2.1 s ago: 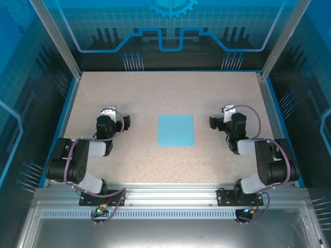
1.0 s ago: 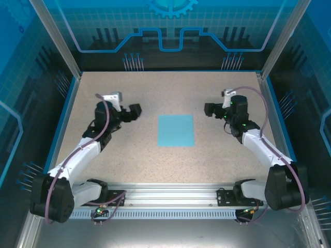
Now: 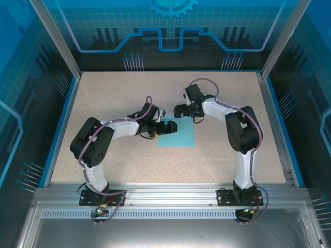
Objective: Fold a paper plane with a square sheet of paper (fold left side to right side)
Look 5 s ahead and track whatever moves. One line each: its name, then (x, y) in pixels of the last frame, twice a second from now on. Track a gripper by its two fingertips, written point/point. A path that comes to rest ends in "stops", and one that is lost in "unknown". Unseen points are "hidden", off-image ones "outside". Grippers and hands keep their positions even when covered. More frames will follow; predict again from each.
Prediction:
light blue paper sheet: (176, 130) (176, 131) (176, 131) (176, 131) (175, 130) (175, 130) (175, 130) (176, 130) (177, 129) (178, 124) (176, 119)
robot's left gripper: (163, 133)/(176, 131) (163, 133)/(176, 130) (163, 133)/(176, 130) (163, 133)/(176, 130) (163, 133)/(176, 130) (163, 133)/(176, 130) (163, 133)/(176, 130) (162, 134)/(176, 130) (162, 133)/(176, 130) (142, 119)/(155, 114) (144, 109)/(154, 113)
robot's right gripper: (177, 115)/(193, 114) (177, 116)/(193, 116) (181, 118)/(197, 117) (181, 117)/(197, 118) (177, 119)/(191, 120) (174, 122)/(185, 123) (179, 125)/(188, 125) (183, 124)/(192, 125) (186, 123)/(187, 123) (194, 109)/(194, 109) (195, 105)/(195, 105)

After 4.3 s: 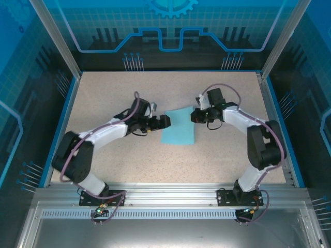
light blue paper sheet: (178, 126) (176, 121) (174, 115) (174, 119) (177, 131) (179, 135) (181, 135) stops
robot's left gripper: (155, 127)/(169, 124) (141, 111)/(152, 112) (153, 111)/(159, 117) (159, 116)/(160, 116) (165, 134)/(165, 134) (165, 135)/(170, 133) (172, 133)/(180, 131) (176, 134)/(183, 131) (176, 134)/(182, 132) (176, 134)/(182, 132) (167, 134)/(176, 132)
robot's right gripper: (191, 119)/(191, 119) (195, 104)/(195, 104) (193, 107)/(193, 107) (189, 110)/(191, 109) (192, 122)/(200, 123) (182, 137)/(188, 138) (182, 135)/(188, 137) (184, 127)/(190, 130) (182, 122)/(186, 126) (182, 125)/(182, 125) (188, 126)/(188, 126)

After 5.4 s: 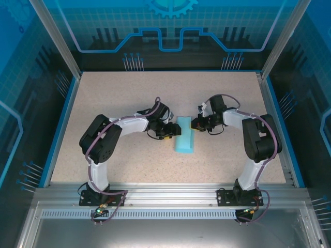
robot's left gripper: (171, 137)/(180, 135) (176, 138)/(183, 137) (176, 139)/(184, 137) (176, 139)/(184, 137) (176, 139)/(185, 137) (176, 139)/(185, 137) (176, 139)/(185, 137) (177, 139)/(186, 137) (178, 139)/(187, 137) (178, 139)/(187, 137) (173, 136)/(183, 133)
robot's right gripper: (190, 128)/(190, 128) (192, 128)/(196, 130) (198, 129)/(204, 131) (198, 130)/(204, 132) (198, 130)/(204, 133) (197, 131)/(203, 133) (197, 131)/(203, 133) (197, 131)/(203, 134) (192, 131)/(197, 133) (190, 133)/(194, 135) (189, 133)/(193, 135)

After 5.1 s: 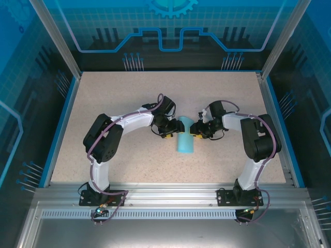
robot's right gripper: (189, 133)/(193, 135) (189, 133)/(193, 135) (192, 130)/(198, 132) (196, 131)/(202, 133) stops

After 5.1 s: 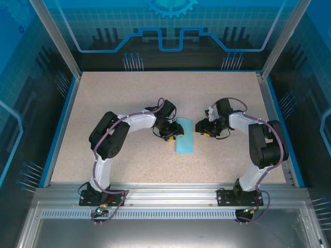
robot's right gripper: (195, 131)/(201, 133) (195, 132)/(200, 134) (194, 132)/(198, 134) (190, 133)/(193, 134) (191, 132)/(194, 133) (192, 132)/(196, 133) (192, 132)/(195, 133) (192, 132)/(195, 133) (194, 131)/(196, 132) (190, 137)/(191, 137) (190, 139)/(191, 140)

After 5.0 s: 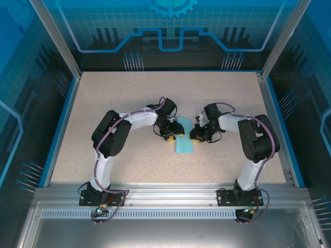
robot's left gripper: (175, 140)/(182, 137) (172, 134)/(179, 132) (173, 138)/(180, 135) (173, 139)/(180, 136) (173, 139)/(180, 136) (173, 139)/(180, 137) (173, 139)/(180, 136) (180, 135)/(185, 133) (180, 143)/(185, 141) stops
robot's right gripper: (190, 139)/(191, 140) (190, 139)/(192, 140) (190, 139)/(192, 140) (190, 139)/(192, 139) (191, 137)/(193, 138) (191, 138)/(193, 139) (191, 140)/(193, 140) (191, 140)/(193, 140) (191, 140)/(193, 140) (190, 132)/(192, 132) (185, 128)/(186, 128)

